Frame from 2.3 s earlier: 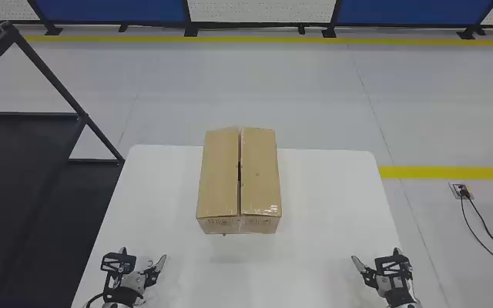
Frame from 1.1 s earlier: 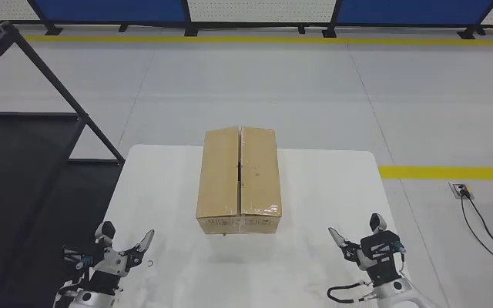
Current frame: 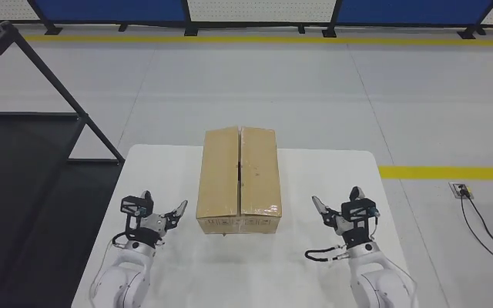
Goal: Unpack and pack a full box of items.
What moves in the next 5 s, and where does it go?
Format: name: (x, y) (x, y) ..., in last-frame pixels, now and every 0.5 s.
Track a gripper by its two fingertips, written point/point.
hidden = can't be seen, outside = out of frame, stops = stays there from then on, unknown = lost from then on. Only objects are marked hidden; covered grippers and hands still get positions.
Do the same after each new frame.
brown cardboard box: (240, 182) (244, 183) (249, 183) (250, 182) (250, 182) (250, 181) (250, 181) (249, 189) (249, 200) (248, 217) (248, 223)
robot's left gripper: (144, 193)/(188, 203) (169, 197)/(211, 214) (192, 203)/(233, 226) (160, 197)/(205, 209) (121, 199)/(166, 200) (120, 199)/(166, 200) (105, 201)/(151, 198) (87, 200)/(132, 191) (88, 199)/(133, 191) (102, 193)/(148, 191) (120, 188)/(165, 193)
robot's right gripper: (309, 199)/(356, 189) (299, 220)/(343, 195) (296, 221)/(342, 193) (279, 216)/(315, 185) (277, 204)/(291, 188) (274, 208)/(289, 190) (274, 197)/(283, 186) (279, 193)/(279, 193) (288, 209)/(289, 209) (294, 224)/(294, 223) (295, 237)/(316, 211)

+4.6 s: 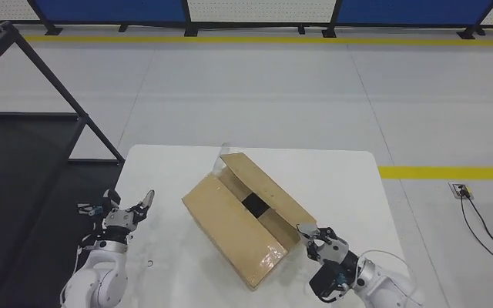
brown cardboard box: (248, 219) (248, 223) (250, 223) (253, 227) (255, 228) (256, 224) (256, 214) (259, 208) stops
robot's left gripper: (109, 191)/(155, 192) (123, 188)/(168, 195) (150, 187)/(191, 203) (152, 194)/(192, 213) (155, 196)/(195, 215) (159, 196)/(198, 216) (161, 202)/(199, 223) (166, 207)/(204, 230) (120, 210)/(166, 221) (119, 189)/(166, 201) (166, 164)/(200, 189)
robot's right gripper: (294, 226)/(295, 225) (300, 246)/(327, 213) (294, 301)/(323, 248) (285, 281)/(323, 242) outside/(317, 261) (275, 294)/(313, 252) (286, 267)/(328, 234) (296, 245)/(340, 216) (302, 249)/(348, 209) (301, 244)/(348, 205) (311, 247)/(360, 212)

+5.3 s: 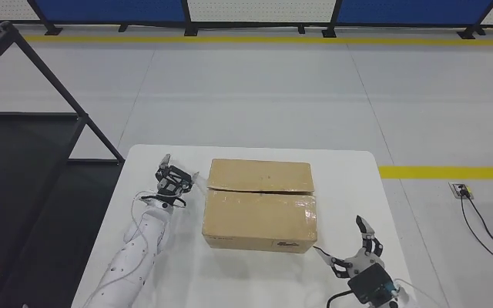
brown cardboard box: (260, 206) (260, 206) (260, 206) (260, 206) (260, 206) (260, 206) (260, 206) (260, 206) (260, 211) (259, 216) (259, 217)
robot's left gripper: (163, 153)/(199, 174) (125, 164)/(173, 171) (117, 190)/(165, 193) (121, 208)/(165, 221) (105, 222)/(155, 236) (88, 228)/(149, 239) (96, 208)/(153, 223) (92, 208)/(148, 224) (92, 208)/(148, 224) (133, 205)/(181, 237) (169, 218)/(205, 258)
robot's right gripper: (311, 250)/(361, 215) (304, 246)/(352, 208) (301, 246)/(346, 205) (301, 248)/(346, 206) (306, 251)/(346, 201) (312, 245)/(341, 190) (314, 205)/(328, 176) (319, 210)/(317, 192) (315, 234)/(304, 203) (313, 299)/(299, 246) (321, 287)/(306, 240)

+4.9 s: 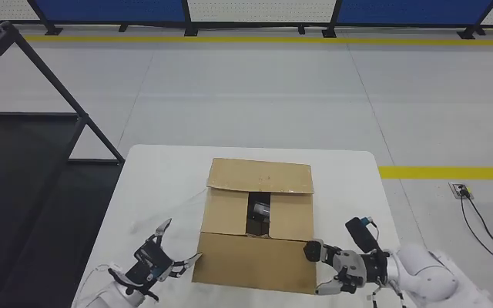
robot's left gripper: (166, 216)/(203, 256) (169, 217)/(206, 255) (170, 214)/(207, 252) (168, 212)/(206, 250) (168, 212)/(205, 250) (161, 213)/(200, 250) (149, 214)/(190, 248) (117, 218)/(164, 245) (108, 218)/(156, 244) (94, 215)/(144, 238) (96, 215)/(145, 237)
robot's right gripper: (320, 295)/(305, 246) (326, 234)/(313, 211) (322, 199)/(307, 208) (316, 183)/(305, 201) (315, 156)/(302, 171) (303, 143)/(298, 157) (290, 123)/(294, 142) (283, 127)/(292, 151) (265, 148)/(268, 169) (245, 176)/(257, 196) (239, 171)/(243, 192)

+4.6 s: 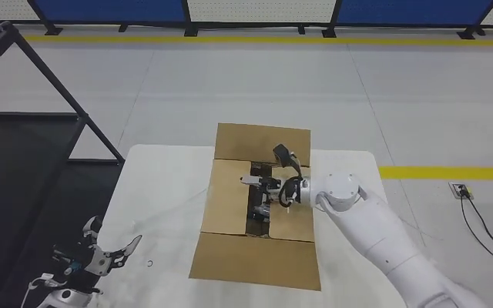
robot's left gripper: (92, 216)/(143, 238) (100, 213)/(149, 237) (108, 209)/(157, 236) (113, 209)/(161, 237) (142, 199)/(183, 227) (126, 202)/(170, 226) (84, 219)/(134, 231) (55, 230)/(108, 237) (62, 225)/(116, 237) (63, 221)/(120, 235) (49, 231)/(105, 239)
robot's right gripper: (242, 177)/(254, 197) (239, 169)/(241, 191) (216, 156)/(219, 179) (238, 162)/(251, 183) (238, 167)/(248, 190) (225, 160)/(229, 183) (176, 173)/(198, 186) (162, 180)/(190, 187) (172, 166)/(192, 175) (183, 171)/(197, 183) (164, 192)/(190, 193)

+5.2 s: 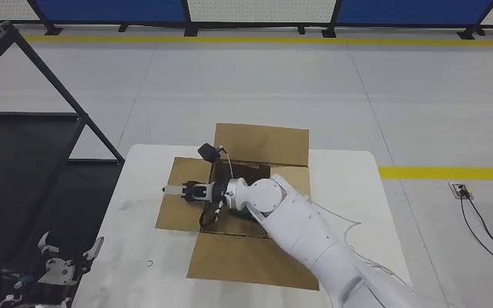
robot's left gripper: (48, 232)/(104, 239) (59, 224)/(115, 236) (59, 206)/(132, 240) (196, 175)/(236, 225) (203, 175)/(241, 222) (250, 188)/(279, 211) (257, 201)/(289, 213) (286, 196)/(314, 206) (316, 184)/(347, 206) (327, 190)/(359, 206) (337, 196)/(370, 208)
robot's right gripper: (165, 189)/(188, 190) (183, 167)/(194, 172) (251, 145)/(245, 149) (373, 169)/(343, 165) (382, 170)/(350, 168) (423, 183)/(382, 179) (423, 182)/(382, 180) (418, 196)/(376, 188) (445, 209)/(387, 194) (449, 232)/(383, 213) (415, 239)/(367, 228)

